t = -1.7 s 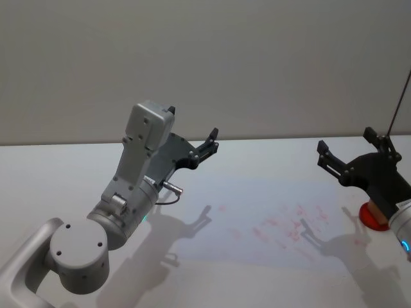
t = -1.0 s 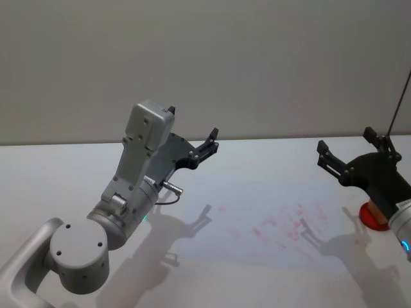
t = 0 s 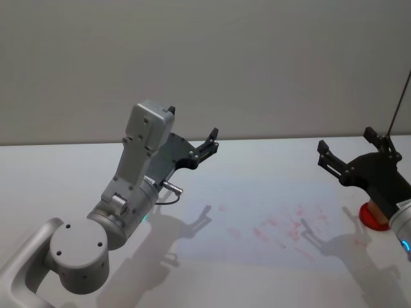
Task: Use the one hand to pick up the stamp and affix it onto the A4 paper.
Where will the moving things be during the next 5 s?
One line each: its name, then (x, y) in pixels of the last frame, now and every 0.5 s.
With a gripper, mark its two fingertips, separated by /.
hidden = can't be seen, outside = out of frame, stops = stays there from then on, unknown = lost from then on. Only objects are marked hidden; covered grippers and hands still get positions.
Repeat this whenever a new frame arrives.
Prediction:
wooden stamp: (380, 210) (380, 210) (380, 210) (380, 210) (380, 210) (380, 210) (380, 210) (379, 210) (377, 210) (374, 208) (363, 191)
robot's right gripper: (321, 147)/(364, 134) (337, 157)/(379, 144) (363, 181)/(405, 169) (372, 196)/outside (369, 205)/(408, 192) (363, 210)/(401, 199) (359, 213)/(396, 202) (361, 211)/(391, 203) (369, 209)/(381, 206) (368, 205)/(377, 202) (357, 188)/(366, 185)

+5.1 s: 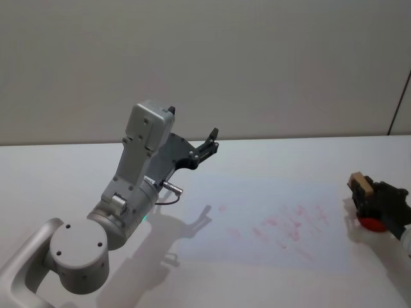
wooden stamp: (360, 187) (332, 178) (314, 177) (306, 182) (305, 186) (304, 189) (303, 190) (303, 189) (301, 166) (323, 165) (362, 178)
robot's right gripper: (353, 184)/(362, 182) (326, 175)/(335, 172) (306, 174)/(314, 171) (301, 179)/(308, 176) (300, 184)/(307, 181) (298, 187)/(305, 184) (298, 190)/(305, 186) (298, 189)/(305, 186) (295, 165)/(302, 162) (312, 156)/(319, 152) (354, 176)/(363, 173)

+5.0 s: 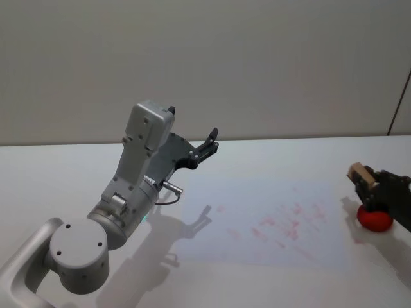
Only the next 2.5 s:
wooden stamp: (362, 178) (383, 200) (384, 207) (383, 211) stops
robot's right gripper: (354, 176)/(363, 173) (376, 198)/(384, 194) (380, 211)/(389, 207) (373, 210)/(383, 206) (361, 207)/(387, 197) (371, 192)/(410, 181)

